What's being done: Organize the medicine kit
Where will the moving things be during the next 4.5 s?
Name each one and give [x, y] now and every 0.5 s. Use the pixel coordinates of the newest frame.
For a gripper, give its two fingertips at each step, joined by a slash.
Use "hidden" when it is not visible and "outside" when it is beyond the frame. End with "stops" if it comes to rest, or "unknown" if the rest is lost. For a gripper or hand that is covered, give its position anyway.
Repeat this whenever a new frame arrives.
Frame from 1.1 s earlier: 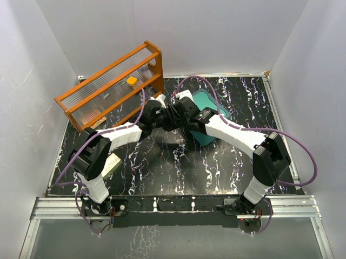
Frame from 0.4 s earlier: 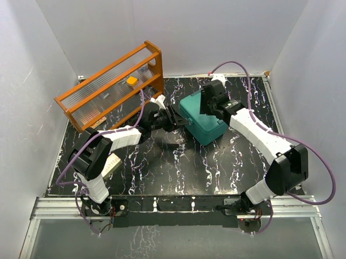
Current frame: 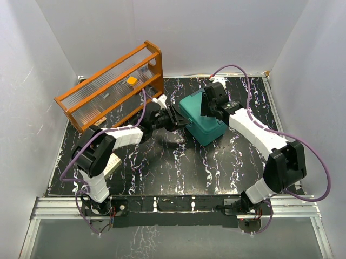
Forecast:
robot's left gripper: [185, 125]/[190, 122] [187, 123]/[193, 119] [187, 123]/[194, 118] [188, 122]/[196, 116] [190, 121]/[195, 116] [185, 122]/[194, 117] [157, 121]/[174, 120] [120, 123]/[141, 124] [84, 126]/[107, 125] [79, 129]/[104, 129]
robot's right gripper: [204, 111]/[213, 112] [204, 111]/[213, 111] [204, 110]/[212, 111] [204, 110]/[212, 111] [203, 110]/[210, 111] [216, 102]/[226, 104] [229, 107]/[240, 111] [246, 117]/[260, 123] [260, 118]/[279, 126] [259, 119]/[280, 128]

